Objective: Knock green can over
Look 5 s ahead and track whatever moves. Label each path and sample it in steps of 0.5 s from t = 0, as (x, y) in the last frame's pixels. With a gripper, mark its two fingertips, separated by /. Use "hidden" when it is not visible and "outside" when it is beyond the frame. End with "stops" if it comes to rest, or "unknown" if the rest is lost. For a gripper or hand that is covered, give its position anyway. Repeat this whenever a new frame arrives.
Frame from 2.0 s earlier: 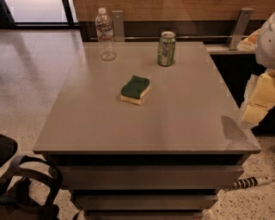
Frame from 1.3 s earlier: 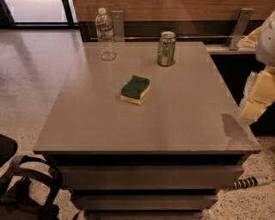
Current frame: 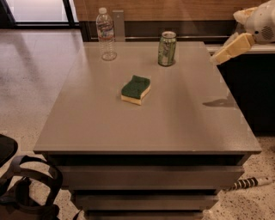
robot gripper: (212, 61)/(234, 15) (203, 59)/(222, 19) (197, 59)/(215, 23) (189, 62)/(209, 28) (177, 67)/(200, 35) (172, 65)/(195, 34) (171, 62)/(195, 34) (170, 62)/(196, 35) (167, 60)/(195, 34) (162, 59)/(188, 34) (159, 62)/(183, 40)

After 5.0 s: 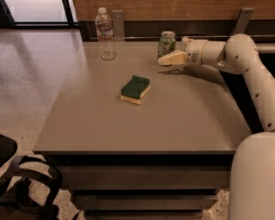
green soda can: (166, 49) (167, 49) (167, 48) (167, 49) (167, 49) (177, 51) (186, 51) (193, 45) (197, 40) (198, 38) (194, 43)
robot gripper: (159, 62)/(183, 40) (157, 59)/(173, 44) (159, 55)/(168, 46) (159, 56)/(168, 46) (159, 56)/(168, 46) (169, 59)/(178, 48) (178, 59)/(188, 48) (186, 55)/(195, 43) (190, 51)/(199, 38) (193, 50)/(200, 36) (190, 55)/(197, 41)

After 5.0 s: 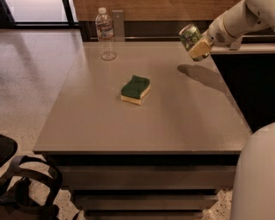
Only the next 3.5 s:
green soda can: (194, 43) (191, 51) (189, 55) (186, 57) (184, 59) (183, 61) (182, 63) (181, 64)
robot gripper: (190, 55)/(197, 41) (187, 62)/(194, 48) (185, 65)/(192, 52) (184, 67)/(190, 54) (182, 69)/(189, 56) (180, 70)/(188, 57) (179, 73)/(186, 60) (175, 82)/(190, 52)

